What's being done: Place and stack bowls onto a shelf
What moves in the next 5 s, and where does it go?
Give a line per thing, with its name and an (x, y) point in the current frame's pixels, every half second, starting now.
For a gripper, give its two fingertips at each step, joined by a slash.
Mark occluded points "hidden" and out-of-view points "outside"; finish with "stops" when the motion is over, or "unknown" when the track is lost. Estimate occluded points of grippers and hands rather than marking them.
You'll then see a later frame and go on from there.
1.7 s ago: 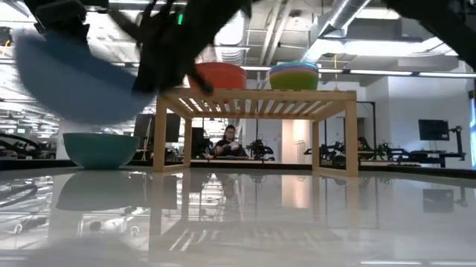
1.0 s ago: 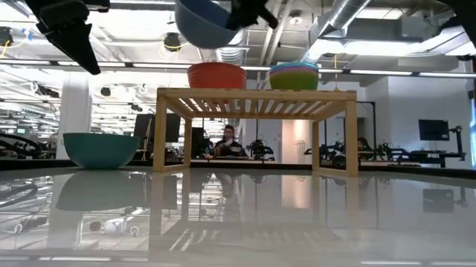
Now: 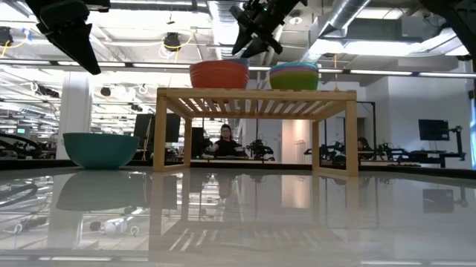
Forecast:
teal bowl: (101, 151) (101, 151) (101, 151) (101, 151) (101, 151) (101, 151) (101, 151) (101, 151) (101, 151) (100, 151) (95, 137)
robot's left gripper: (99, 72)/(100, 72) (101, 71)/(102, 71) (103, 72)/(105, 73) (88, 100)/(87, 104) (108, 109)/(111, 110) (104, 118)/(108, 119) (103, 122)/(106, 124) (104, 130)/(107, 133) (102, 136)/(105, 138) (104, 143)/(107, 145) (104, 149)/(104, 149)
robot's right gripper: (232, 53)/(239, 59) (239, 69)/(248, 73) (238, 68)/(247, 71) (241, 42)/(249, 43) outside (318, 96)/(327, 96) (317, 122)/(326, 121) stops

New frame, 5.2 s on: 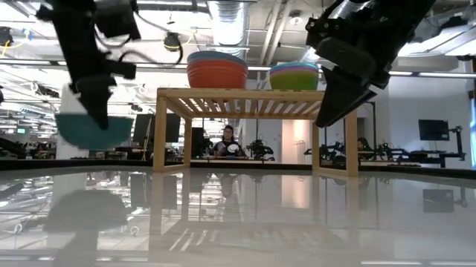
teal bowl: (94, 131) (152, 45) (210, 21) (214, 48) (212, 44) (213, 49) (215, 51) (215, 51) (215, 52) (215, 55) (215, 60)
robot's left gripper: (106, 129)/(106, 129) (150, 43)/(150, 43) (206, 20)/(206, 20) (205, 44)/(205, 44) (207, 39)/(207, 39) (211, 40)/(209, 39) (214, 36)/(213, 33) (221, 21)/(221, 21) (214, 42)/(214, 42) (218, 19)/(218, 18) (208, 45)/(208, 45)

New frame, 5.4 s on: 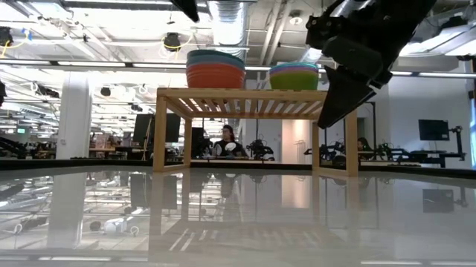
white bowl: hidden hidden hidden hidden hidden hidden hidden hidden (35, 74) (180, 17) (210, 18)
robot's left gripper: (199, 23)/(199, 23) (103, 34)/(103, 34) (29, 87)/(18, 82) outside outside outside outside outside (45, 74)/(45, 74) (184, 8)/(184, 8) (202, 26)/(202, 26)

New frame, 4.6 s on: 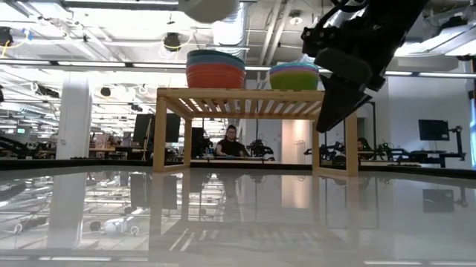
white bowl: (209, 5) (210, 21) (212, 36) (213, 52) (215, 52) (216, 53) (216, 56) stops
robot's left gripper: outside (205, 32)/(205, 32) (207, 43)/(207, 43) (197, 47)/(198, 47) (197, 46)/(204, 44) (205, 56)/(212, 55) (204, 58)/(211, 59) (202, 25)/(207, 23) outside outside (141, 13)/(141, 13)
robot's right gripper: (321, 130)/(327, 129) (315, 131)/(321, 129) (316, 131)/(322, 129) (316, 131)/(322, 129) (316, 131)/(322, 129) (317, 131)/(323, 129) (317, 131)/(323, 129) (314, 102)/(321, 100) outside (351, 2)/(351, 2) (352, 43)/(352, 43)

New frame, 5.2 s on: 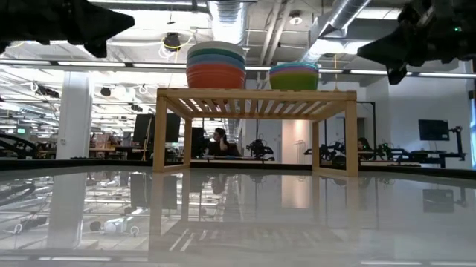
robot's left gripper: (134, 19)/(134, 19) (112, 30)/(112, 30) (120, 46)/(120, 46) (119, 68)/(119, 68) stops
robot's right gripper: (355, 51)/(355, 52) (374, 45)/(374, 46) (374, 68)/(374, 68) (372, 76)/(372, 77) stops

